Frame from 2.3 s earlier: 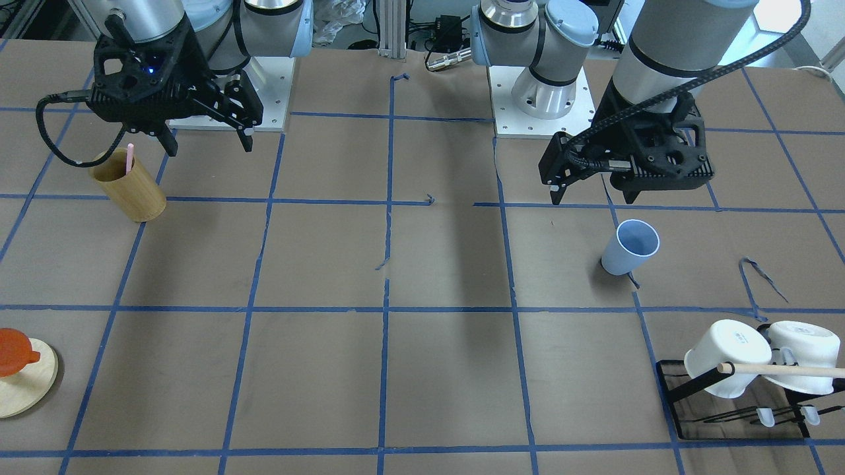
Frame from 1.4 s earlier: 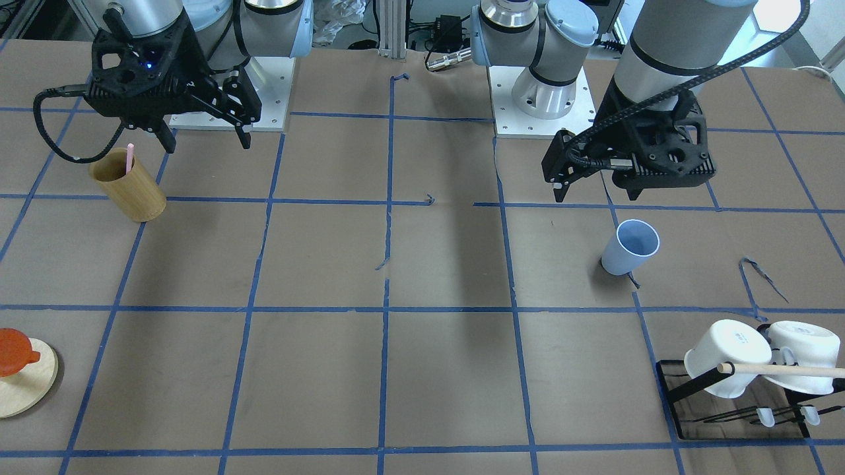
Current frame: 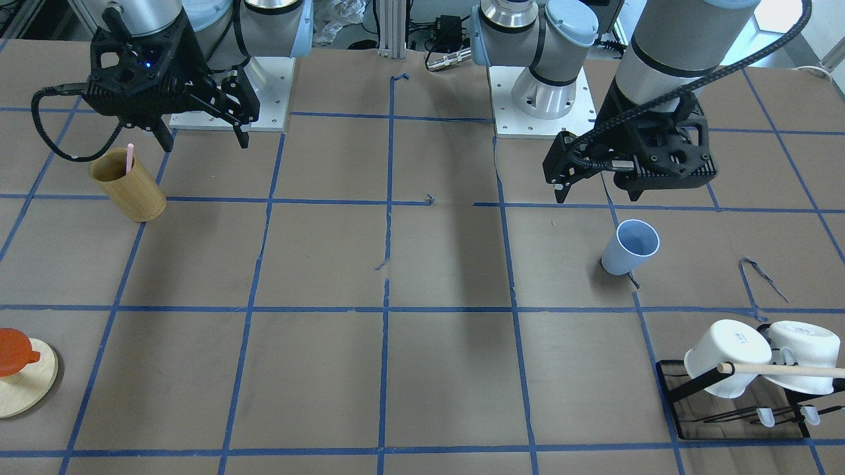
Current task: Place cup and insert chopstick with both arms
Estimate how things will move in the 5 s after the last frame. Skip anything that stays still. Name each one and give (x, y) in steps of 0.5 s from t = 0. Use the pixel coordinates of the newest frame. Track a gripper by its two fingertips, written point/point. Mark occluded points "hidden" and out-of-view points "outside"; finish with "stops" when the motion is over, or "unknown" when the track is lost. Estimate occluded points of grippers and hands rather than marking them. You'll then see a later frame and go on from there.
robot's left gripper: (628, 195)/(561, 198) (627, 196)/(561, 199) (616, 196)/(553, 198) (599, 195)/(540, 196) (592, 193)/(534, 194) (590, 194)/(533, 195) (586, 195)/(530, 195) (585, 195)/(529, 196) (582, 195)/(527, 195) (579, 198)/(525, 198) (583, 212)/(528, 212)
robot's right gripper: (244, 146)/(175, 149) (244, 144)/(176, 147) (231, 144)/(163, 146) (187, 145)/(122, 153) (126, 163)/(71, 175) (131, 155)/(80, 168) (144, 146)/(91, 160) (148, 152)/(95, 165) (156, 166)/(107, 176) (148, 151)/(104, 159) (141, 149)/(113, 154)

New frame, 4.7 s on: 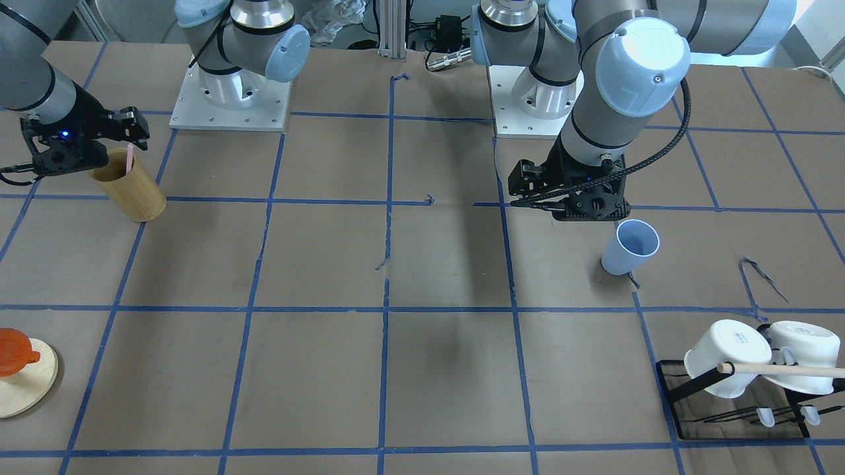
light blue cup: (630, 247) (630, 247) (630, 247) (630, 247) (630, 247) (630, 247) (630, 247) (628, 254) (625, 265) (611, 281) (525, 327)
pink chopstick: (128, 175) (130, 177) (132, 178) (134, 176) (137, 170) (134, 161) (101, 146) (119, 164) (157, 197) (193, 225) (214, 230)
robot's left gripper: (579, 202)/(524, 202) (590, 220)/(536, 220) (615, 234)/(560, 230) (622, 251)/(568, 249) (634, 239)/(584, 239) (632, 229)/(585, 228) (641, 222)/(596, 222) (640, 233)/(604, 232) (624, 240)/(620, 240) (599, 267)/(597, 268) (512, 315)/(510, 316)
robot's right gripper: (145, 145)/(106, 152) (140, 158)/(116, 163) (137, 162)/(119, 165) (132, 161)/(120, 163) (121, 153)/(116, 154) (113, 143)/(108, 144) (83, 130)/(77, 131) (46, 105)/(39, 106) (82, 153)/(75, 154) (193, 199)/(186, 200) (221, 206)/(214, 206)

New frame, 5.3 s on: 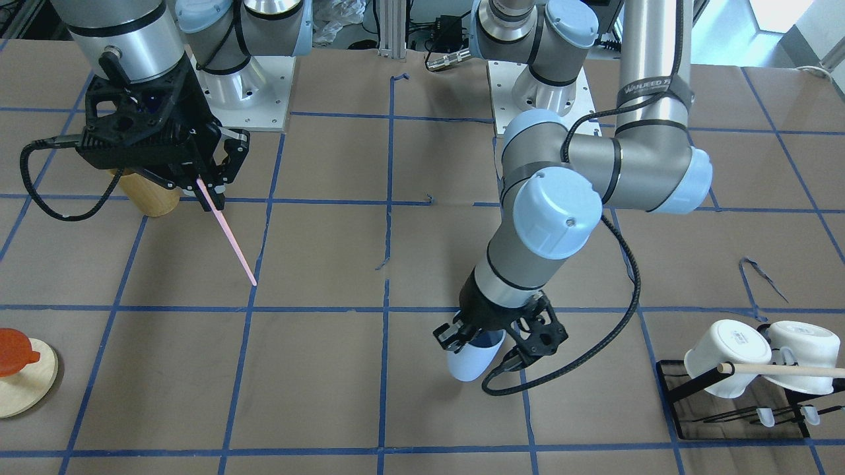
light blue cup: (475, 354) (433, 363) (391, 372) (386, 371) (380, 370) stops
pink chopstick: (226, 232) (201, 233) (176, 234) (184, 234) (193, 234) (225, 241) (282, 262) (330, 282) (353, 296) (357, 305) (360, 314)
robot's left gripper: (459, 344)/(457, 345) (388, 365)/(386, 367) (375, 364)/(373, 365) (378, 361)/(357, 374) (380, 371)/(338, 393) (405, 376)/(358, 394) (521, 301)/(470, 306) (570, 209)/(509, 208) (598, 204)/(534, 197) stops
robot's right gripper: (220, 206)/(213, 207) (185, 212)/(177, 212) (168, 208)/(161, 208) (175, 207)/(168, 208) (180, 207)/(173, 208) (219, 209)/(212, 210) (289, 229)/(281, 230) (340, 250)/(333, 252) (350, 274)/(344, 275) (352, 281)/(346, 282) (353, 288)/(347, 290)

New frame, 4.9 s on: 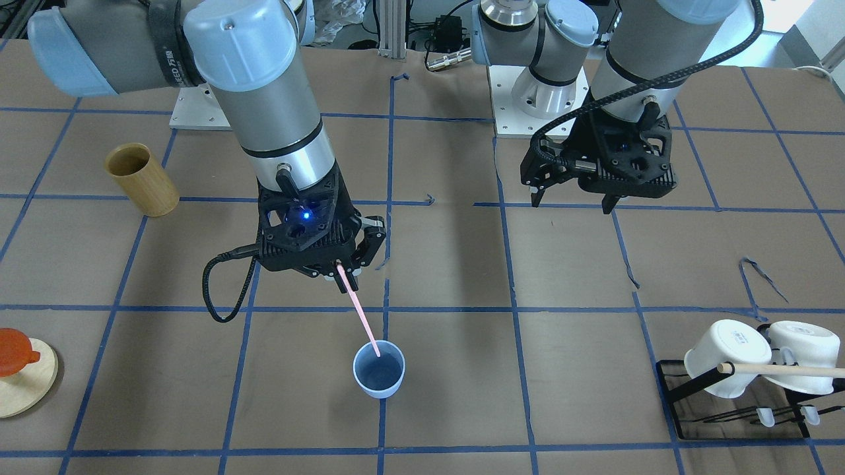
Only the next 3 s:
pink chopstick: (359, 311) (362, 322) (366, 332) (368, 340) stops
robot's right gripper: (353, 285)/(347, 287) (355, 294)/(349, 295) (357, 294)/(348, 298) (376, 276)/(324, 295) (258, 223)/(189, 230) (205, 179)/(133, 177) (202, 166)/(131, 163)

